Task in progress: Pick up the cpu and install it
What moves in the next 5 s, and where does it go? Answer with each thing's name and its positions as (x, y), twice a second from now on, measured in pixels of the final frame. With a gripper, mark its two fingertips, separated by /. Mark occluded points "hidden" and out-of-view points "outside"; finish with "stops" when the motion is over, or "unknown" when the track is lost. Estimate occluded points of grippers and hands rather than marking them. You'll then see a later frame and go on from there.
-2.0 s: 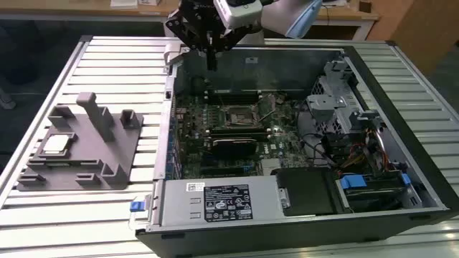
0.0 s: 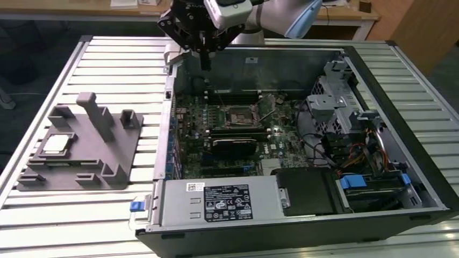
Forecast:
gripper: (205, 67)/(205, 67) (201, 67)/(200, 67) (196, 67)/(195, 67) (191, 67)/(190, 67) (186, 67)/(186, 67) (183, 67)/(182, 67) (179, 67)/(179, 67) (175, 67)/(175, 67) (171, 67)/(171, 67) (167, 67)/(166, 67) (162, 67)/(162, 67)

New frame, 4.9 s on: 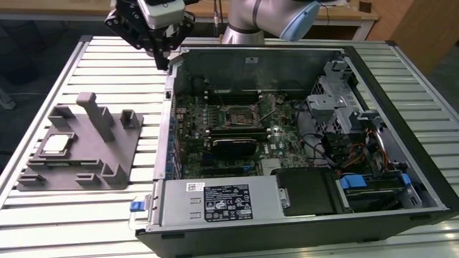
gripper: (163, 67)/(163, 67) (158, 67)/(158, 67) (153, 67)/(153, 66) (147, 66)/(147, 66) (142, 66)/(141, 66) (137, 66)/(137, 66) (131, 66)/(131, 66) (125, 67)/(125, 67) (119, 67)/(119, 67) (114, 67)/(114, 67) (110, 67)/(109, 67)

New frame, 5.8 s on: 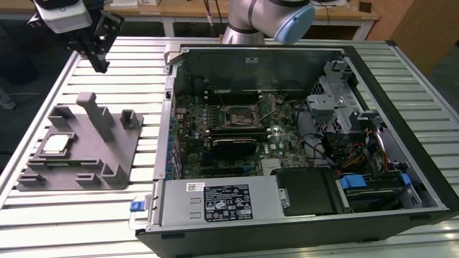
gripper: (102, 69)/(102, 69) (99, 71)/(98, 71) (94, 74)/(94, 74) (90, 76)/(90, 76) (87, 78)/(86, 78) (83, 80)/(83, 80) (80, 82)/(80, 82) (76, 83)/(76, 83) (72, 85)/(72, 85) (69, 87)/(69, 87) (68, 89)/(67, 89)

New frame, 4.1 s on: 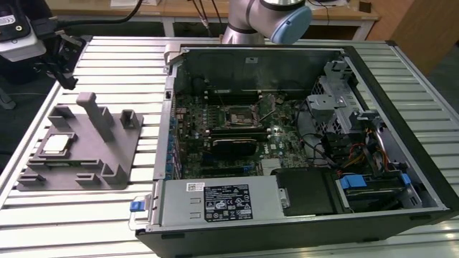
gripper: (71, 85)/(71, 85) (69, 87)/(69, 87) (67, 90)/(67, 90) (65, 92)/(65, 92) (63, 94)/(63, 94) (61, 97)/(61, 97) (59, 99)/(59, 99) (58, 101)/(58, 101) stops

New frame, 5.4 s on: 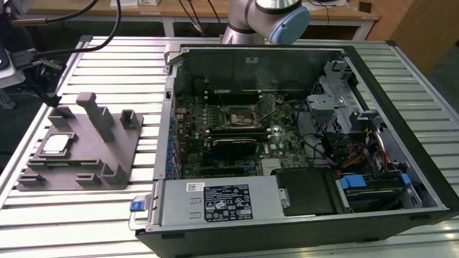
gripper: (56, 103)/(55, 103) (55, 103)/(54, 103) (53, 104)/(53, 103) (52, 104)/(52, 104) (51, 104)/(51, 104) (50, 104)/(49, 104) (48, 105)/(48, 105) (47, 105)/(46, 105) (45, 105)/(45, 105) stops

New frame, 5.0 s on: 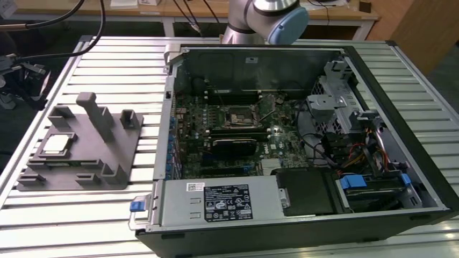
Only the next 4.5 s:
gripper: (42, 106)/(41, 106) (40, 106)/(40, 106) (39, 106)/(38, 106) (37, 106)/(37, 106) (36, 107)/(36, 107) (35, 107)/(35, 107) (34, 107)/(34, 107) (34, 107)/(34, 107) (34, 107)/(34, 107) (34, 111)/(34, 111)

